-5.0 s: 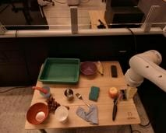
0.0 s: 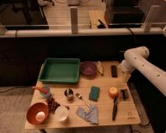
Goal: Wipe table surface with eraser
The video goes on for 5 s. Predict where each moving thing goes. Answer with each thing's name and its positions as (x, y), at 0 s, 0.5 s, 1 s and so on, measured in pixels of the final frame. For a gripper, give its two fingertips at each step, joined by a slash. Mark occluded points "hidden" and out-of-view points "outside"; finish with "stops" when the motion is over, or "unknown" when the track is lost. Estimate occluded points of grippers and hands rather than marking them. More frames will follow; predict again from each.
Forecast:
robot's right gripper: (122, 81)/(117, 67) (123, 80)/(117, 65) (123, 79)/(116, 65) (123, 79)/(116, 65) (121, 78)/(114, 64) (121, 78)/(113, 65) (120, 79)/(112, 66) (119, 79)/(111, 66) (118, 79)/(110, 67) (118, 80)/(109, 68) (117, 80)/(108, 68)

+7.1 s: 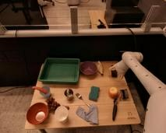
black eraser: (114, 71) (114, 71) (114, 71) (114, 71) (114, 71) (114, 71) (114, 72) (114, 74) (113, 76) (113, 77) (113, 79)
robot's right gripper: (118, 79)/(107, 69) (117, 77)/(105, 68) (118, 75)/(106, 68) (119, 74)/(106, 68) (118, 75)/(106, 69) (114, 74)/(109, 72) (112, 73)/(111, 72) (112, 77)/(111, 77) (113, 81)/(111, 80) (113, 83)/(111, 82) (113, 84)/(112, 84)

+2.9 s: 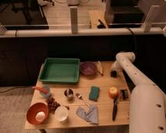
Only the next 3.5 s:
black eraser: (114, 72) (114, 73) (113, 75) (113, 77) (113, 79) (113, 81) (112, 83) (112, 84)
red-yellow apple: (113, 93) (113, 93) (113, 94) (112, 94) (112, 94) (111, 95) stops
robot's right gripper: (112, 73)/(111, 72) (112, 76)/(111, 75) (113, 81)/(112, 80) (114, 83)/(111, 82) (112, 84)/(111, 83) (112, 85)/(111, 85) (111, 86)/(110, 86) (110, 86)/(109, 86)

